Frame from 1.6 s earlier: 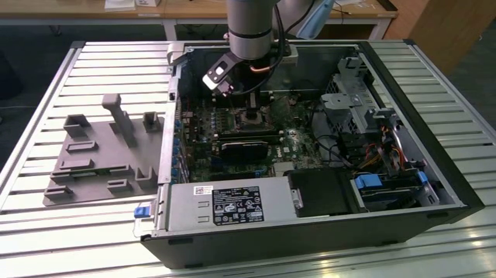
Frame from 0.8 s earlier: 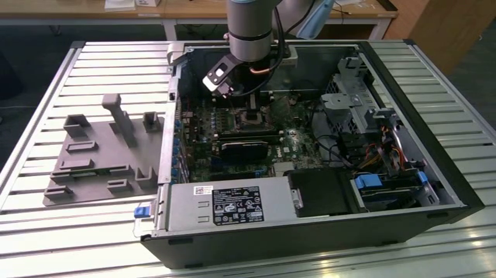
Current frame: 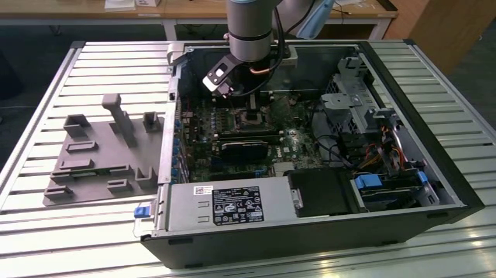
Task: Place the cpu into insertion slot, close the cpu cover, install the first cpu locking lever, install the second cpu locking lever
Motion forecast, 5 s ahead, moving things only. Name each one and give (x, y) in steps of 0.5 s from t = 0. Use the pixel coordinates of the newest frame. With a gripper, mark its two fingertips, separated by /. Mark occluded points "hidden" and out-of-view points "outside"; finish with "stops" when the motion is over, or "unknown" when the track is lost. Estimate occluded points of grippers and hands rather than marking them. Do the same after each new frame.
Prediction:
gripper: (251, 121)/(251, 121) (252, 121)/(252, 121) (252, 119)/(252, 118) (252, 116)/(252, 116) (252, 113)/(252, 113) (253, 110)/(253, 110) (253, 107)/(253, 106) stops

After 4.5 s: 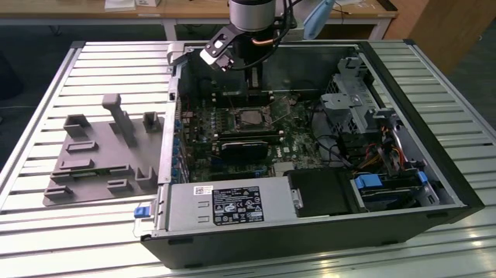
gripper: (253, 104)/(253, 104) (253, 104)/(253, 104) (253, 102)/(253, 102) (253, 100)/(253, 100) (254, 99)/(254, 99) (254, 98)/(254, 98) (256, 98)/(256, 98) (261, 98)/(261, 98) (266, 98)/(266, 98) (272, 98)/(272, 98) (277, 97)/(277, 97)

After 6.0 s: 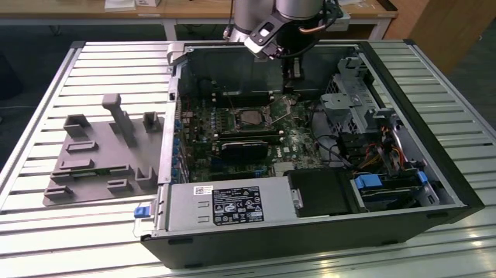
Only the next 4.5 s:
gripper: (286, 97)/(286, 97) (291, 97)/(290, 97) (295, 97)/(295, 97) (297, 99)/(297, 99) (297, 102)/(297, 102) (297, 104)/(297, 104) (296, 105)/(296, 105) stops

